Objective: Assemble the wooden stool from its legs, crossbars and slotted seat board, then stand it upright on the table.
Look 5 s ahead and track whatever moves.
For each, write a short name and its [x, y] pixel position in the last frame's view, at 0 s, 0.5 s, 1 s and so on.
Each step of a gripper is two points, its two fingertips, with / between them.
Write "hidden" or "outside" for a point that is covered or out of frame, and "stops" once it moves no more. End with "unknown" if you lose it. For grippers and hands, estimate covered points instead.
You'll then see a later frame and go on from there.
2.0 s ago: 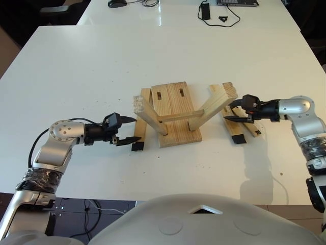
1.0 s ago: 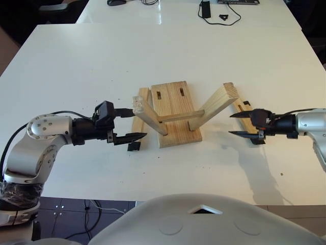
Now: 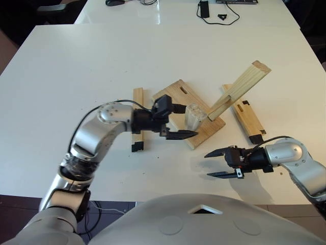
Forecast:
wooden stool seat with two legs and crossbar attached: [202, 109] [202, 109] [202, 109] [197, 106] [200, 97] [200, 97] [199, 93] [199, 89] [191, 94] [188, 96] [188, 96]
left gripper: [196, 110]/[199, 133] [151, 88]/[157, 106] [161, 80]/[167, 96] [165, 94]/[163, 112] [170, 117]/[169, 135] [169, 103]/[171, 123] [166, 93]/[169, 111] [162, 83]/[168, 98] [160, 102]/[166, 119] [151, 110]/[159, 127] [148, 115]/[157, 132]
right gripper: [204, 157]/[207, 174] [199, 134]/[198, 150] [198, 132]/[197, 147] [202, 131]/[201, 145] [224, 110]/[213, 122] [220, 127]/[217, 142] [214, 118]/[209, 131] [209, 109]/[202, 120] [211, 108]/[206, 120] [243, 101]/[234, 111] [262, 105]/[251, 115]

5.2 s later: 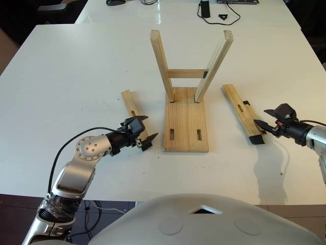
slotted wooden leg with black tip: [243, 113] [241, 114] [236, 118] stops
short wooden crossbar with black ends: [254, 117] [254, 117] [253, 117] [259, 94] [235, 96] [210, 97] [185, 98] [166, 101] [116, 94] [120, 98] [124, 104]
left gripper: [148, 117]/[158, 133] [149, 118]/[158, 134] [148, 118]/[157, 135] [149, 102]/[160, 119] [164, 96]/[173, 112] [180, 90]/[186, 104] [195, 84]/[199, 96] [174, 90]/[178, 101] [122, 86]/[126, 94] [126, 91]/[129, 98] [130, 97]/[133, 105]
right gripper: [263, 111]/[254, 120] [258, 116]/[251, 125] [260, 118]/[253, 124] [265, 97]/[258, 103] [243, 98]/[237, 106] [220, 99]/[217, 110] [197, 100]/[196, 113] [193, 107]/[191, 122] [203, 111]/[200, 122] [201, 112]/[197, 124] [201, 112]/[197, 124]

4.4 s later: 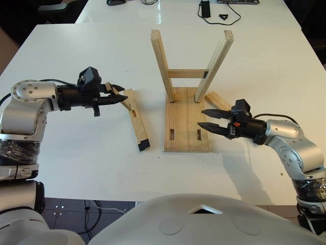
slotted wooden leg with black tip: [136, 119] [137, 123] [137, 126] [139, 129] [142, 130] [145, 132] [146, 133] [146, 133] [146, 133] [144, 133] [138, 130]
short wooden crossbar with black ends: [119, 97] [123, 103] [127, 109] [130, 113] [133, 115] [136, 117] [138, 117] [138, 117] [138, 118] [140, 120] [132, 116]
left gripper: [125, 89]/[128, 97] [129, 96]/[132, 104] [134, 103]/[136, 111] [136, 106]/[139, 115] [136, 103]/[140, 115] [135, 101]/[140, 114] [142, 92]/[150, 106] [155, 80]/[165, 91] [156, 94]/[165, 107] [157, 137]/[163, 152] [142, 138]/[151, 150]
right gripper: [201, 112]/[197, 124] [201, 112]/[197, 124] [201, 113]/[197, 124] [201, 113]/[197, 123] [203, 111]/[199, 122] [204, 109]/[200, 120] [205, 107]/[201, 118] [205, 106]/[200, 117] [204, 107]/[200, 118] [205, 108]/[200, 119] [210, 110]/[205, 120]

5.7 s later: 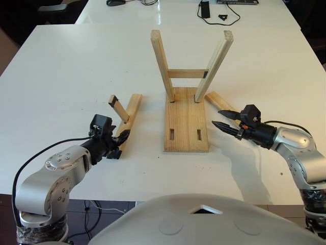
wooden stool seat with two legs and crossbar attached: [188, 96] [188, 96] [188, 96] [188, 96] [188, 96] [188, 96] [188, 96] [188, 96] [188, 96] [188, 96] [187, 87]
slotted wooden leg with black tip: [126, 126] [126, 125] [114, 62] [191, 44] [237, 52] [239, 58] [246, 52] [253, 59] [242, 91] [230, 108] [222, 108]
short wooden crossbar with black ends: [119, 109] [118, 108] [87, 49] [117, 29] [146, 40] [154, 54] [168, 44] [186, 51] [193, 90] [192, 109] [187, 110]
left gripper: [116, 126]/[130, 130] [119, 126]/[132, 130] [101, 75]/[118, 79] [151, 67]/[166, 85] [189, 76]/[203, 102] [191, 84]/[205, 106] [185, 88]/[196, 108] [164, 101]/[174, 120] [152, 110]/[161, 127] [150, 110]/[160, 127] [152, 114]/[162, 131]
right gripper: [218, 112]/[211, 121] [213, 113]/[208, 123] [212, 97]/[206, 108] [214, 77]/[207, 93] [220, 69]/[211, 90] [214, 77]/[205, 99] [211, 75]/[202, 91] [222, 77]/[213, 91] [223, 99]/[216, 114] [219, 111]/[213, 125] [211, 109]/[207, 122]

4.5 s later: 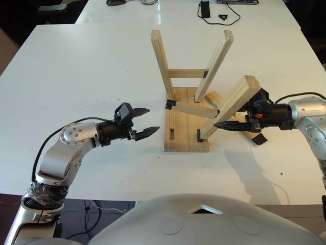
wooden stool seat with two legs and crossbar attached: [188, 96] [187, 87] [181, 85] [178, 85] [182, 88] stops
slotted wooden leg with black tip: [230, 108] [222, 108] [212, 101] [209, 102] [211, 111] [211, 115] stops
slotted wooden leg with black tip: [236, 118] [236, 118] [234, 119] [233, 119] [235, 118] [236, 118] [236, 118] [236, 117] [237, 115] [278, 51] [224, 46]
short wooden crossbar with black ends: [192, 109] [187, 110] [180, 104] [177, 105] [177, 112] stops
left gripper: [150, 110]/[160, 127] [152, 114]/[162, 131] [156, 117]/[165, 135] [157, 118]/[165, 135] [157, 120]/[166, 138] [161, 128]/[170, 146] [164, 130]/[174, 147] [164, 131]/[174, 148] [132, 116]/[144, 132] [151, 31]/[167, 63] [184, 15]/[209, 58]
right gripper: [219, 111]/[213, 125] [211, 109]/[207, 122] [204, 102]/[199, 115] [202, 103]/[197, 116] [200, 124]/[200, 138] [231, 117]/[227, 132] [245, 118]/[237, 131] [251, 120]/[240, 132] [253, 121]/[242, 130] [288, 59]/[273, 76] [255, 73]/[247, 97]

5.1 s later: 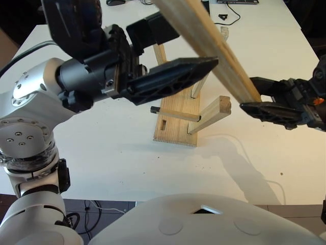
slotted wooden leg with black tip: [211, 115] [211, 115] [209, 116] [208, 116] [208, 116] [222, 114] [225, 113] [223, 115] [219, 117] [220, 116] [222, 113]
slotted wooden leg with black tip: [209, 48] [174, 60] [157, 65] [108, 37] [107, 89] [127, 121] [131, 111] [136, 110] [143, 113] [147, 115] [151, 115]
short wooden crossbar with black ends: [176, 114] [176, 114] [174, 114] [173, 114] [173, 114] [185, 116] [188, 117] [186, 119] [183, 121] [183, 120] [185, 118]
left gripper: [191, 15]/[219, 61] [209, 54]/[216, 85] [197, 61]/[201, 95] [88, 16]/[97, 25] [104, 78]/[110, 88] [135, 114]/[138, 128] [143, 105]/[145, 122] [149, 105]/[150, 122] [155, 108]/[154, 124] [159, 110]/[158, 126] [162, 110]/[162, 126]
right gripper: [246, 79]/[239, 105] [237, 94]/[233, 122] [239, 81]/[242, 108] [248, 76]/[249, 97] [241, 87]/[240, 104] [238, 89]/[236, 106] [239, 89]/[237, 106] [237, 89]/[236, 106] [235, 90]/[233, 107] [234, 87]/[232, 103] [235, 80]/[232, 97]

